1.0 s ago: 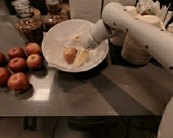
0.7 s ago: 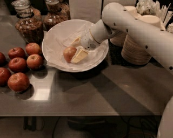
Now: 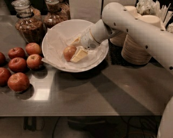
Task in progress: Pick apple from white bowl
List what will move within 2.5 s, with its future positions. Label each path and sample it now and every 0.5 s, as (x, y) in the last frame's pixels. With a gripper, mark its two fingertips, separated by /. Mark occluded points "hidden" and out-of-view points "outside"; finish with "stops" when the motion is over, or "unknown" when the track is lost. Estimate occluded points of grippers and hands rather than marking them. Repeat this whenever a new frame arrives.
red-yellow apple: (70, 53) (73, 54) (77, 55) (77, 51) (70, 37) (65, 27)
robot gripper: (71, 61)/(69, 47) (75, 62)/(73, 47) (80, 64)/(76, 47) (81, 60)/(74, 42) (75, 46)/(67, 26) (71, 37)/(61, 16)

